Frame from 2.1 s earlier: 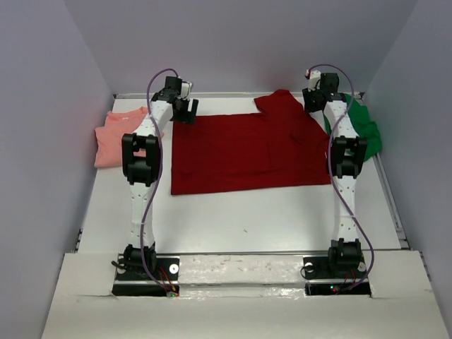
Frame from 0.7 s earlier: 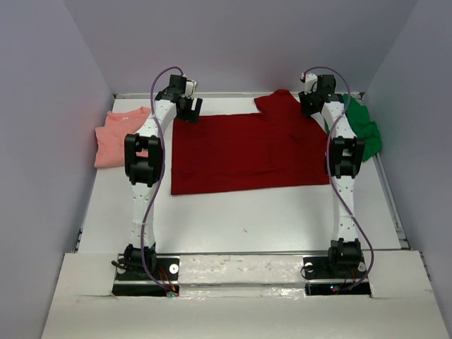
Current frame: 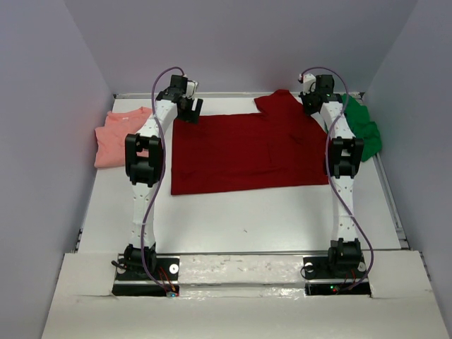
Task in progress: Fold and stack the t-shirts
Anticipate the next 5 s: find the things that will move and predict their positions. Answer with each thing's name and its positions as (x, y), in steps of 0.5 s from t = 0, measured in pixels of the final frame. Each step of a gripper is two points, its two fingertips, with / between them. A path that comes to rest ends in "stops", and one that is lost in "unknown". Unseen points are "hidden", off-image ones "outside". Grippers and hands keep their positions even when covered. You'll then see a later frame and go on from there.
left gripper: (197, 123)/(188, 121) (190, 123)/(184, 122) (175, 117)/(169, 116) (177, 118)/(172, 118) (179, 119)/(175, 119) (179, 118)/(177, 118) (179, 115)/(177, 115) (179, 112)/(177, 112) (179, 112)/(177, 112) (178, 113)/(176, 113) (176, 118)/(174, 118)

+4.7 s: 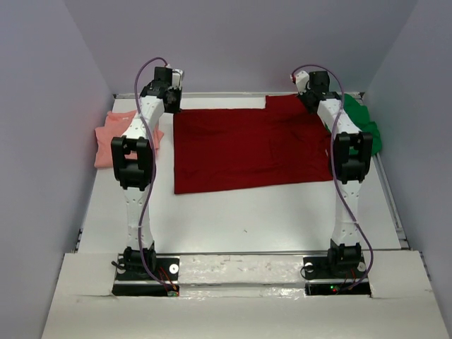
dark red t-shirt: (256, 145) (258, 149) (258, 151) (260, 154) (261, 156) stops
left gripper: (177, 113)/(175, 113) (175, 121)/(173, 121) (175, 124)/(173, 124) (176, 132)/(174, 131) (178, 136)/(176, 135) (178, 137)/(176, 136) (182, 141)/(180, 141) (184, 146)/(182, 146) (185, 150)/(183, 149) (187, 155)/(182, 153) (186, 157)/(178, 154)
right gripper: (309, 112)/(311, 113) (311, 114)/(314, 115) (314, 119)/(316, 119) (315, 124)/(317, 125) (316, 128)/(318, 129) (316, 133)/(318, 134) (317, 137)/(319, 137) (317, 140)/(319, 141) (317, 143)/(319, 144) (316, 147)/(320, 145) (315, 143)/(323, 142)

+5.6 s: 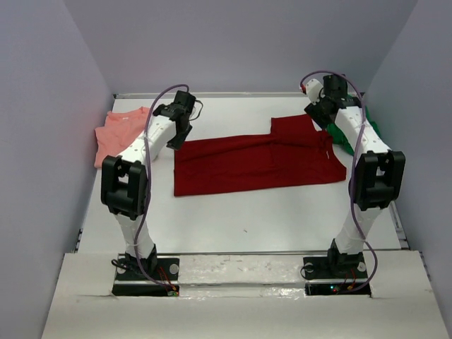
left gripper: (179, 150)/(171, 148) (162, 150)/(152, 149) (155, 152)/(145, 152) (154, 156)/(144, 155) (155, 158)/(145, 157) (157, 158)/(147, 157) (159, 159)/(148, 158) stops
right gripper: (319, 127)/(326, 129) (300, 115)/(308, 117) (288, 116)/(295, 117) (287, 123)/(295, 124) (288, 127)/(295, 127) (291, 128)/(294, 128) (293, 128)/(296, 128) (296, 130)/(299, 130) (298, 147)/(301, 147) (297, 160)/(300, 160) (295, 167)/(299, 168)

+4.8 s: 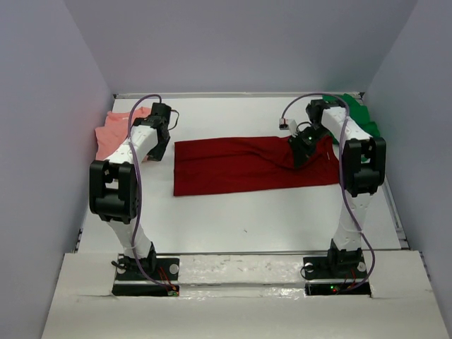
right gripper: (296, 167)/(299, 167) (292, 166)/(299, 168) (298, 146)/(304, 146) (291, 158)/(296, 157) (289, 166)/(293, 166) (292, 163)/(297, 162) (297, 157)/(303, 156) (297, 157)/(303, 156) (299, 156)/(304, 155) (301, 154)/(304, 153) (305, 157)/(308, 156)

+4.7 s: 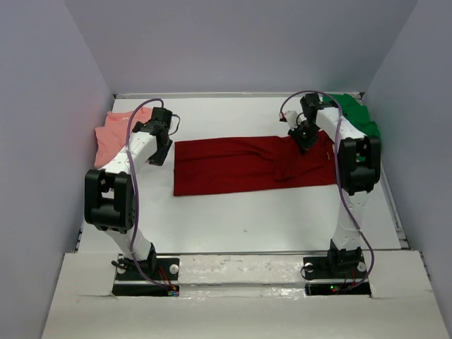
left gripper: (162, 165)/(150, 163) (163, 165)/(152, 163) (164, 165)/(153, 162) (167, 165)/(156, 162) (174, 163)/(165, 160) (185, 157)/(178, 153) (186, 155)/(180, 151) (187, 156)/(180, 152) (186, 156)/(180, 152) (186, 159)/(180, 154) (186, 160)/(180, 155)
right gripper: (302, 153)/(304, 153) (308, 159)/(311, 159) (310, 168)/(315, 167) (315, 167)/(321, 166) (322, 158)/(328, 158) (317, 167)/(322, 167) (314, 172)/(319, 171) (313, 174)/(318, 174) stops

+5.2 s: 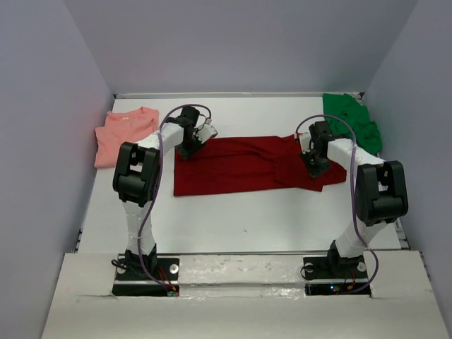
left gripper: (186, 159)/(180, 154) (186, 156)/(181, 152) (186, 157)/(182, 153) (187, 158)/(183, 155) (187, 158)/(184, 155) (184, 155)/(182, 153) (182, 160)/(180, 158) (182, 167)/(178, 164) (182, 170)/(177, 164) (182, 156)/(178, 151) (191, 146)/(187, 143)
right gripper: (312, 177)/(317, 177) (311, 177)/(316, 177) (311, 178)/(316, 177) (311, 178)/(316, 177) (311, 177)/(316, 177) (312, 176)/(317, 175) (312, 176)/(317, 175) (312, 176)/(317, 175) (313, 175)/(318, 175) (314, 166)/(319, 166) (315, 159)/(320, 158)

